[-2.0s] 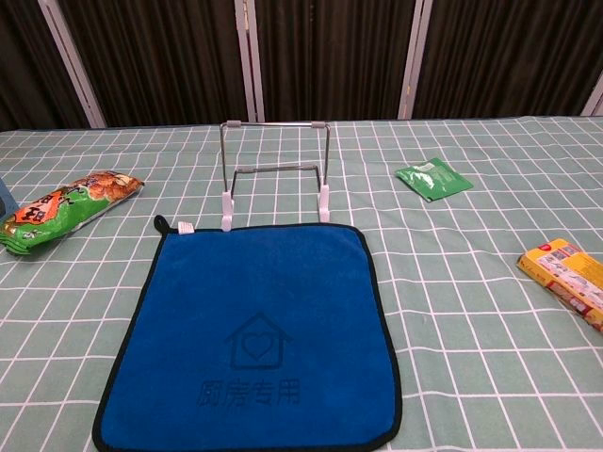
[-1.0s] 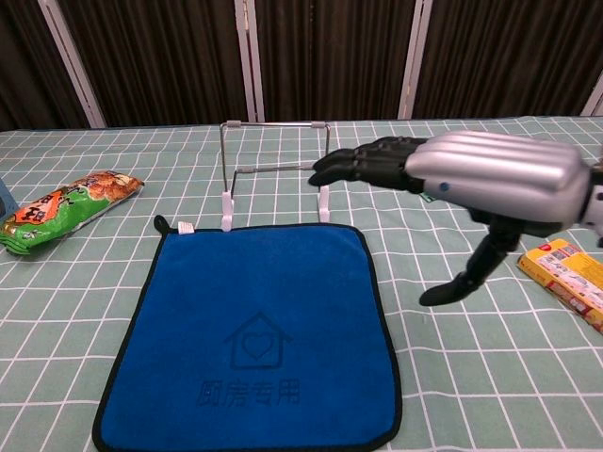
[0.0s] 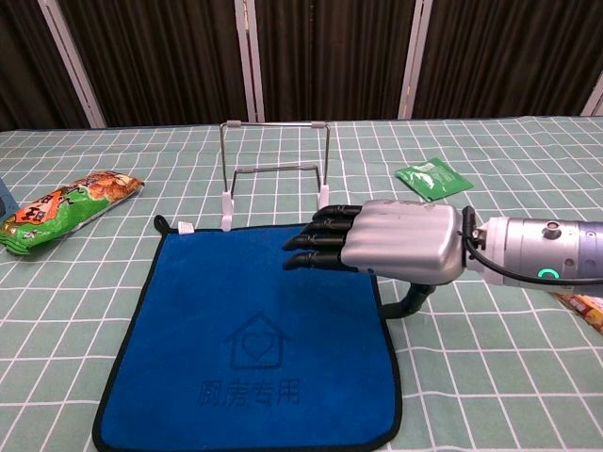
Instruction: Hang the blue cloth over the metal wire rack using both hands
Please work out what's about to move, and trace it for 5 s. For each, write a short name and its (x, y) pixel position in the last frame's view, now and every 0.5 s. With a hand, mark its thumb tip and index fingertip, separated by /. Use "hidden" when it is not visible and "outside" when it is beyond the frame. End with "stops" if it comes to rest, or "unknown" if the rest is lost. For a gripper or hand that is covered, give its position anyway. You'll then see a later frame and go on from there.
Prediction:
left robot hand: outside outside outside outside outside outside (34, 273)/(60, 214) (112, 309)/(149, 273) (127, 324)/(163, 290) (150, 321)/(182, 294) (162, 303)/(178, 298)
right robot hand: (377, 313)/(283, 266) (382, 310)/(289, 269) (370, 309)/(276, 267) (353, 299)/(280, 269) (337, 284)/(320, 288) (325, 266)/(314, 278) (319, 257)/(307, 268) (319, 251)/(309, 262) (322, 254)/(312, 266) (321, 259)/(310, 271) (322, 259)/(311, 271)

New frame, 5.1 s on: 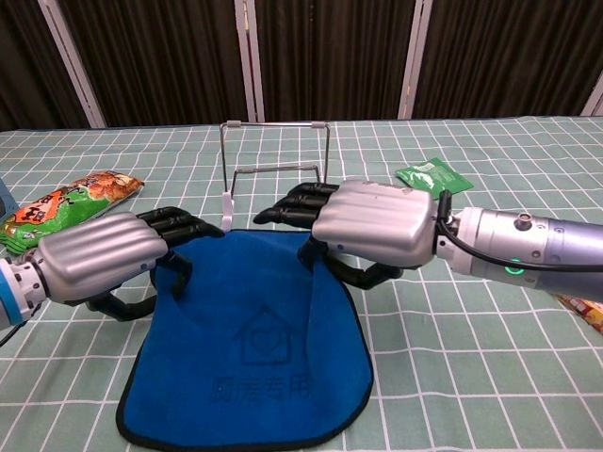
blue cloth: (250, 324) (254, 284) (245, 159) (234, 80) (245, 91) (268, 138) (274, 160) (273, 164) (278, 168) (277, 171) (272, 172)
left robot hand: (164, 299)/(176, 299) (156, 247)/(170, 242) (124, 128)/(141, 111) (127, 42)/(142, 13) (151, 57)/(163, 33) (176, 115)/(188, 94) (184, 130)/(195, 114) (179, 135)/(188, 120) (179, 138)/(187, 124) (176, 143)/(186, 128) (168, 153)/(181, 120)
right robot hand: (322, 259)/(311, 270) (324, 186)/(311, 197) (330, 41)/(313, 51) (321, 3)/(304, 1) (333, 19)/(318, 4) (354, 83)/(340, 64) (362, 107)/(347, 89) (364, 114)/(350, 94) (374, 123)/(360, 106) (382, 132)/(366, 114) (385, 136)/(352, 71)

